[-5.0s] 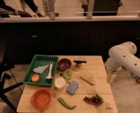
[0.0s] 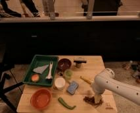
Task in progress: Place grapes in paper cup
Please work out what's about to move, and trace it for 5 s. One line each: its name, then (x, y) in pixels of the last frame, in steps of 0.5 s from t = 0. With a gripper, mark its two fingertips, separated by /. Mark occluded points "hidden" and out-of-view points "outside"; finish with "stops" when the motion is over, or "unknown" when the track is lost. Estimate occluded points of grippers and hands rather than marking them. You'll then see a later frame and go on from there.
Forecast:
bunch of red grapes: (94, 101) (93, 100) (91, 98) (90, 97) (89, 96) (87, 95) (86, 94) (85, 93) (83, 92) (82, 91) (80, 90)
robot's right gripper: (96, 102)/(90, 86) (94, 104)/(88, 89) (93, 106)/(87, 90) (92, 103)/(88, 94) (90, 100)/(89, 97) (91, 99)/(90, 98) (92, 98)/(91, 97) (92, 96)/(91, 95) (89, 93)/(89, 92) (85, 91)/(84, 90) (78, 90)/(77, 89)

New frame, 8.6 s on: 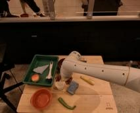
bunch of red grapes: (64, 79) (64, 78) (64, 78) (63, 77) (63, 77) (63, 75) (62, 72) (57, 72) (54, 74) (52, 77) (52, 79)
robot's right gripper: (61, 79)/(61, 78) (61, 78)/(61, 77) (61, 78)/(61, 77) (61, 77)/(60, 76) (60, 78)/(59, 76) (60, 75)/(60, 74) (60, 72)/(60, 71) (55, 71)/(55, 70) (51, 74)/(51, 73) (49, 76)/(49, 75) (49, 79)/(48, 77)

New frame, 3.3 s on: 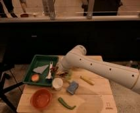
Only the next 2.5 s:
bunch of red grapes: (59, 71) (54, 73) (53, 76) (52, 78) (53, 79) (53, 79)
robot's right gripper: (57, 71)/(57, 70) (52, 73)/(52, 72) (50, 75)/(50, 74) (49, 78)/(49, 76) (49, 79)/(49, 77) (50, 78)/(50, 77)

